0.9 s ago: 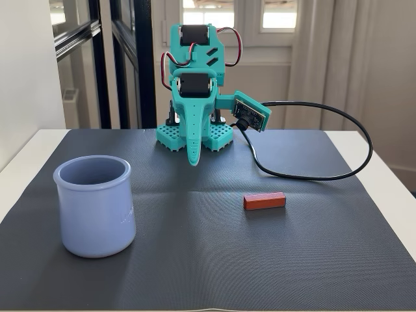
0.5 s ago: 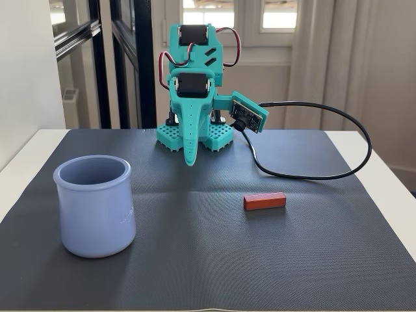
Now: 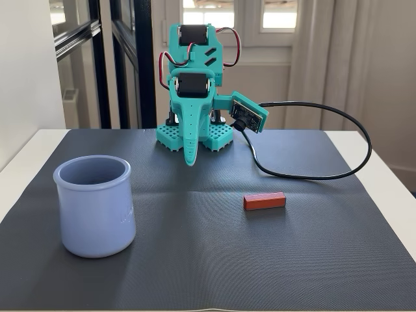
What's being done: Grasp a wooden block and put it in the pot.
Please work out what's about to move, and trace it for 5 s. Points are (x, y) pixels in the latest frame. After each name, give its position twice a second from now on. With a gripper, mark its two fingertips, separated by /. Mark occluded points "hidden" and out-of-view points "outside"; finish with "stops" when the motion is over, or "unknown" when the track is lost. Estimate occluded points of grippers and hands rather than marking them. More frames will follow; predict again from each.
red wooden block: (265, 201) (265, 201) (265, 201) (265, 201) (265, 201) (265, 201) (264, 199) (264, 196) (233, 176) (182, 144) (125, 128)
gripper: (189, 163)/(189, 163) (197, 163)/(197, 163) (237, 157)/(237, 157) (271, 169)/(271, 169) (272, 187)/(272, 187) (270, 190)/(271, 196) (267, 200)/(268, 207) (268, 201)/(268, 204) (265, 174)/(265, 175) (189, 151)/(186, 150) (131, 136)/(126, 134)

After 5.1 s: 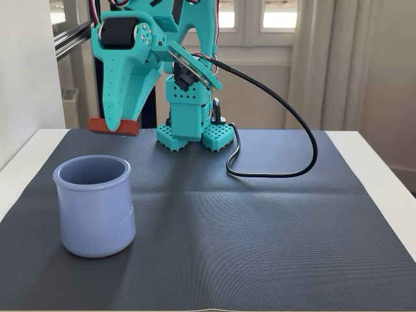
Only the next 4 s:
red wooden block: (113, 126) (100, 147) hidden hidden hidden hidden hidden hidden hidden
gripper: (122, 134)/(117, 131) (108, 154)/(102, 152) (99, 154)/(92, 151) (107, 153)/(106, 153) (153, 98)/(153, 98) (185, 154)/(185, 154) (185, 161)/(185, 161) stops

